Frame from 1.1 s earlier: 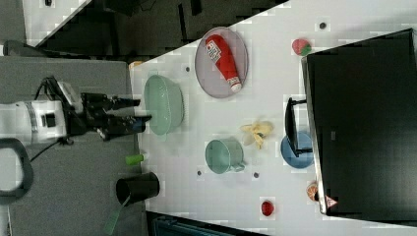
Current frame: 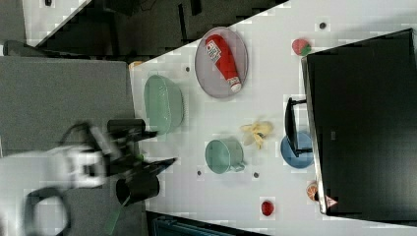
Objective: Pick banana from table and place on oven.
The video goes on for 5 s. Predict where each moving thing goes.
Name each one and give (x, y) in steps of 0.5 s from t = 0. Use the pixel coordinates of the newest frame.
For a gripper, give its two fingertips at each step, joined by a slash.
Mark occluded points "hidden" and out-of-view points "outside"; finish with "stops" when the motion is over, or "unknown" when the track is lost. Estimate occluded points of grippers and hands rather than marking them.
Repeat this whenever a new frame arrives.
peeled toy banana: (258, 132) (258, 132) (258, 132) (258, 132) (257, 132) (251, 129) (191, 128) (148, 128) (236, 131) (323, 135) (352, 149)
black robot gripper: (158, 134)/(177, 159) (214, 135)/(229, 159) (231, 132)/(246, 153) (245, 129)/(258, 147) (248, 129)/(256, 141) (242, 128)/(246, 136) (179, 129)/(184, 138) (134, 131)/(140, 140) (219, 133)/(225, 143) (304, 135)/(311, 147) (321, 144)/(332, 155)

